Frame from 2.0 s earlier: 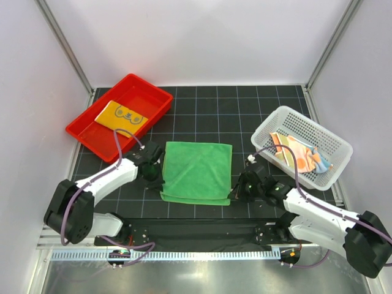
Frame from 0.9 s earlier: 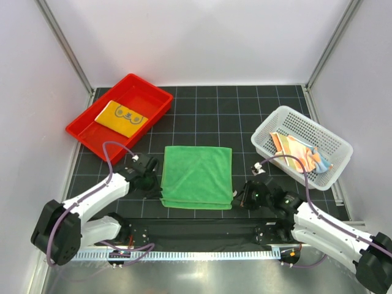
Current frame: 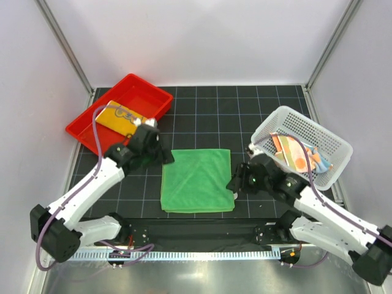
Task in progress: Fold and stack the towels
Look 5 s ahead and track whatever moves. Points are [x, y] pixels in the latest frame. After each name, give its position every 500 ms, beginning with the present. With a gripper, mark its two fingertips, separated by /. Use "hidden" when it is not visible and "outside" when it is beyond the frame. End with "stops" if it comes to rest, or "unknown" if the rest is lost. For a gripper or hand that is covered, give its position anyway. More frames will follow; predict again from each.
green towel: [197, 181] [197, 181] [197, 181] [197, 181] [197, 181] [197, 181] [197, 172] [200, 124] [207, 142] [210, 169] [208, 169]
robot's left gripper: [157, 163]/[173, 160] [163, 140]/[175, 142] [168, 141]/[176, 144] [167, 146]/[173, 149] [165, 148]/[170, 151] [165, 151]/[168, 152] [168, 143]/[168, 143] [159, 106]/[159, 106] [163, 121]/[163, 121] [162, 161]/[162, 161] [171, 145]/[171, 145]
robot's right gripper: [227, 187]/[236, 188] [220, 138]/[230, 138] [223, 149]/[229, 147] [225, 152]/[230, 150] [226, 151]/[229, 150] [228, 150]/[229, 150] [229, 146]/[229, 146] [244, 99]/[244, 98] [252, 117]/[252, 116] [254, 160]/[255, 160] [237, 138]/[237, 138]

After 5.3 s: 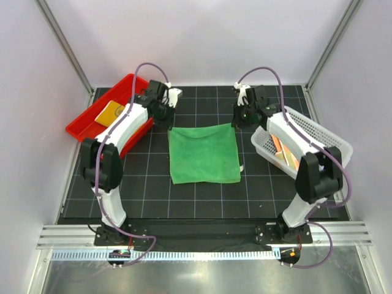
green towel: [204, 154] [205, 147] [209, 175] [204, 179] [201, 163] [203, 156] [203, 156] [203, 156] [204, 158] [204, 161] [205, 166]
robot's left gripper: [172, 129]/[172, 129] [168, 128]/[168, 128] [165, 153]/[165, 153] [170, 146]/[170, 146] [175, 129]/[175, 129] [171, 131]/[171, 131] [170, 131]/[170, 131] [170, 131]/[170, 131] [170, 136]/[170, 136] [170, 143]/[170, 143] [172, 156]/[172, 156]
robot's right gripper: [233, 125]/[233, 125] [237, 125]/[237, 125] [256, 158]/[256, 158] [231, 146]/[231, 146] [228, 123]/[228, 123] [233, 127]/[233, 127] [234, 129]/[234, 129] [235, 126]/[235, 126] [238, 132]/[238, 132] [240, 141]/[240, 141] [242, 154]/[243, 154]

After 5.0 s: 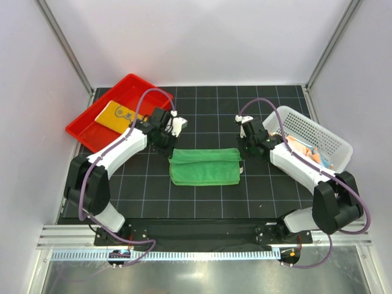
robot's left gripper: [172, 157]/[172, 157] [170, 163]/[170, 163] [171, 171]/[171, 171] [164, 169]/[171, 172] [171, 172]/[177, 173] [174, 167]/[180, 167] [174, 186]/[178, 185] [170, 172]/[178, 171] [167, 165]/[177, 162] [167, 171]/[177, 168] [167, 170]/[178, 166]
robot's right gripper: [242, 155]/[243, 155] [243, 162]/[243, 162] [243, 173]/[243, 173] [237, 177]/[243, 178] [231, 176]/[236, 177] [229, 177]/[233, 178] [229, 182]/[233, 183] [227, 179]/[231, 180] [222, 165]/[226, 165] [227, 161]/[231, 161] [230, 160]/[235, 160]

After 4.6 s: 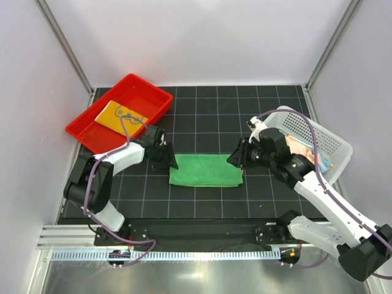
green towel: [206, 170] [206, 170] [206, 170] [202, 169] [184, 163] [155, 149] [147, 139] [140, 130] [134, 123] [125, 118] [124, 119]
robot's left gripper: [167, 170]/[177, 167] [168, 169]/[178, 166] [171, 167]/[177, 166] [172, 164]/[172, 164] [158, 149]/[158, 149] [135, 129]/[135, 129] [124, 109]/[124, 109] [114, 104]/[114, 104] [109, 102]/[109, 102] [104, 101]/[104, 101] [97, 99]/[112, 100]
robot's right gripper: [228, 160]/[232, 160] [230, 160]/[235, 160] [230, 160]/[235, 160] [229, 160]/[240, 159] [229, 157]/[248, 156] [228, 158]/[247, 157] [228, 156]/[248, 155] [229, 155]/[249, 154] [231, 153]/[251, 152] stops

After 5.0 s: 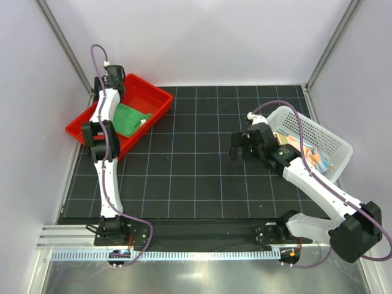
orange and blue patterned towel: [300, 154] [300, 154] [300, 154] [300, 152] [250, 100] [222, 152] [218, 174] [219, 175] [218, 184] [215, 189] [213, 189]
robot's left gripper: [96, 99]/[110, 101] [126, 99]/[147, 97] [162, 146]/[179, 144] [168, 144]/[184, 143] [161, 116]/[180, 116] [152, 136]/[172, 136] [161, 161]/[177, 158] [175, 141]/[188, 137] [181, 153]/[192, 148] [189, 160]/[199, 155] [196, 155]/[203, 151]
robot's right gripper: [231, 153]/[252, 153] [248, 121]/[269, 128] [302, 144]/[317, 158] [310, 150]/[310, 150] [262, 81]/[263, 81] [223, 164]/[225, 165] [221, 151]/[231, 153] [214, 148]/[226, 148] [222, 171]/[223, 171] [215, 169]/[215, 169] [211, 167]/[212, 167]

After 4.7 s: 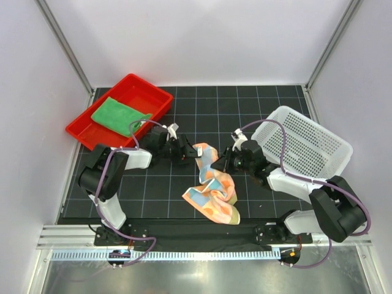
robot's left gripper: [190, 161]/[200, 156] [201, 151]/[203, 150] [183, 153]/[183, 153] [173, 171]/[174, 171] [174, 171]/[174, 171] [181, 143]/[181, 143] [172, 174]/[172, 174] [172, 174]/[172, 174] [172, 173]/[173, 173] [173, 173]/[173, 173] [178, 160]/[178, 160]
robot's right gripper: [212, 166]/[212, 166] [212, 167]/[212, 167] [215, 160]/[224, 161] [208, 158]/[215, 158] [213, 165]/[219, 165] [222, 137]/[222, 137] [220, 180]/[230, 178] [214, 161]/[222, 160] [214, 160]/[221, 160] [216, 162]/[218, 162] [224, 153]/[224, 153]

